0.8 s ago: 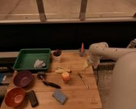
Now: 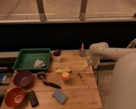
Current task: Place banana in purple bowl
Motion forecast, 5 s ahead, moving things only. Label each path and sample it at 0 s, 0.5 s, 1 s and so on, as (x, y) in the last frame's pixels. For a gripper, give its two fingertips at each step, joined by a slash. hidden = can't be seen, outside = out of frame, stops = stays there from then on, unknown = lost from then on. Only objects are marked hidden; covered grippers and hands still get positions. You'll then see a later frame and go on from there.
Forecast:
robot's right gripper: (83, 69)/(93, 67) (83, 69)/(93, 67) (83, 69)/(93, 67) (82, 69)/(92, 66) (71, 67)/(80, 62) (65, 67)/(73, 62) (65, 69)/(73, 63) (61, 71)/(68, 64) (58, 73)/(65, 66) (61, 72)/(63, 69) (61, 71)/(63, 70)

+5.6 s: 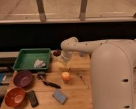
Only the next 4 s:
yellow banana: (62, 65) (56, 60) (49, 61) (47, 61) (39, 63) (27, 70) (19, 76) (19, 76) (25, 79)
robot's right gripper: (63, 65)/(65, 64) (57, 59)/(59, 57) (48, 61)/(50, 60) (49, 61)/(50, 59) (41, 63)/(42, 61) (29, 70)/(30, 67) (19, 76)/(20, 72) (19, 78)/(21, 70) (19, 78)/(21, 70)

